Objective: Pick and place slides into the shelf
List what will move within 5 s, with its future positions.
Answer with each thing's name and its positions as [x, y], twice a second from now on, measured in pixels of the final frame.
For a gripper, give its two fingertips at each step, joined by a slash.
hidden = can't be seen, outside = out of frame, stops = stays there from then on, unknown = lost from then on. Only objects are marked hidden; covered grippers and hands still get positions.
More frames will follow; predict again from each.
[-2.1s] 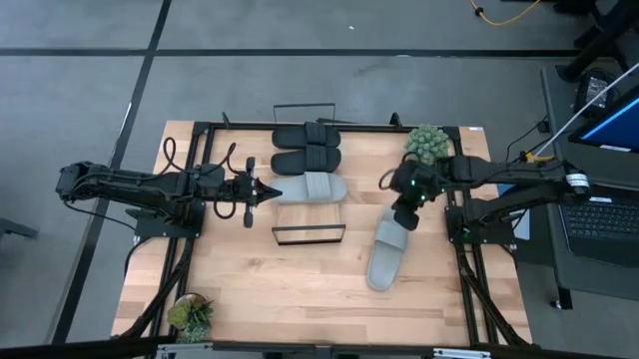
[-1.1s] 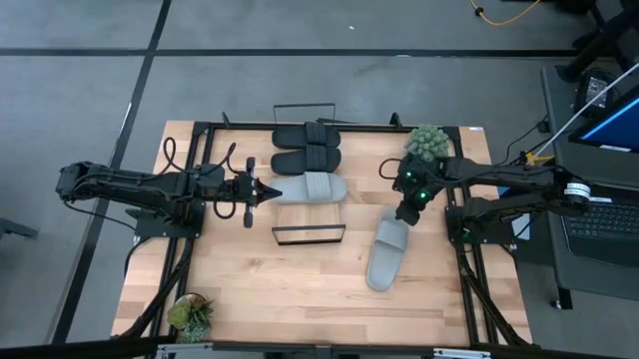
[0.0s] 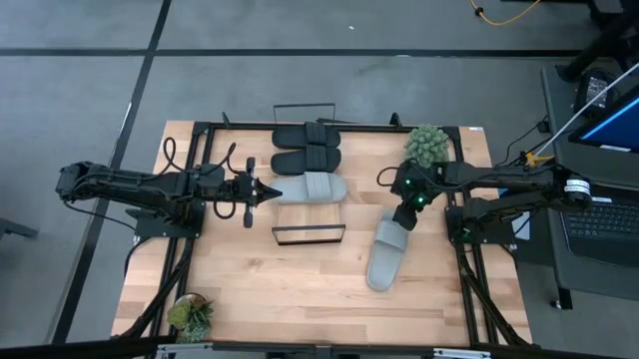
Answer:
light gray slide sandal: [387, 249] [388, 253] [388, 256] [388, 258] [389, 260] [389, 264] [384, 260] [377, 229] [373, 189] [366, 170] [351, 178]
robot's right gripper: [393, 220]/[396, 214] [388, 225]/[392, 219] [387, 237]/[389, 231] [388, 239]/[390, 234] [387, 239]/[390, 233] [388, 242]/[389, 240] [386, 240]/[386, 240] [382, 209]/[382, 209] [386, 175]/[386, 175] [378, 153]/[378, 153] [368, 159]/[368, 159]

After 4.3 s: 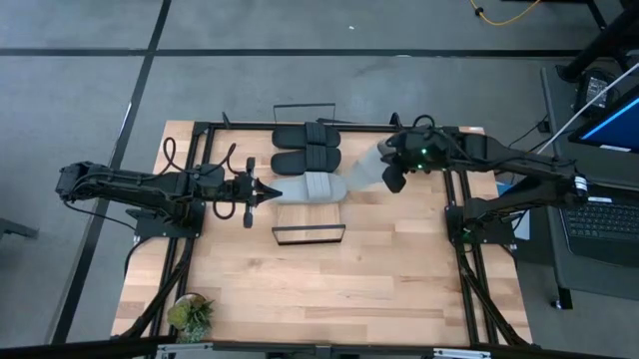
light gray slide sandal: [371, 167] [357, 175] [342, 183] [333, 191] [328, 197] [320, 204] [312, 211] [307, 215] stops
robot's right gripper: [383, 159]/[383, 159] [371, 154]/[371, 153] [360, 172]/[360, 172] [348, 186]/[348, 186] [348, 192]/[348, 192] [334, 204]/[334, 204] [327, 209]/[327, 209] [326, 212]/[326, 212] [327, 214]/[329, 214] [327, 216]/[330, 214] [334, 211]/[337, 208]

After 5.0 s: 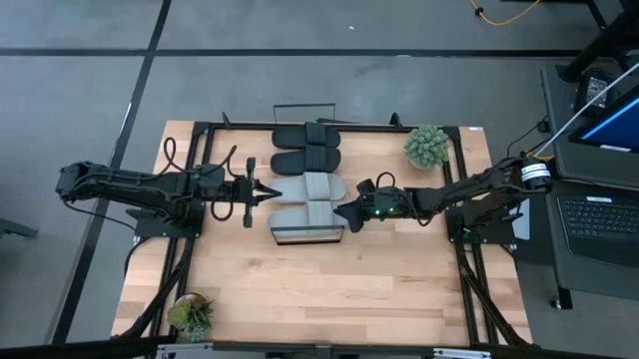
robot's left gripper: [282, 194]/[282, 194] [277, 191]/[277, 191] [256, 175]/[256, 175] [251, 191]/[251, 191] [252, 194]/[252, 194] stops
robot's right gripper: [334, 211]/[337, 208] [346, 195]/[348, 189] [350, 203]/[350, 202] [351, 213]/[351, 213] [382, 204]/[382, 204] [388, 207]/[388, 207] [388, 206]/[388, 206] [386, 210]/[386, 210] [388, 211]/[388, 211] [399, 210]/[399, 209] [402, 210]/[402, 209]

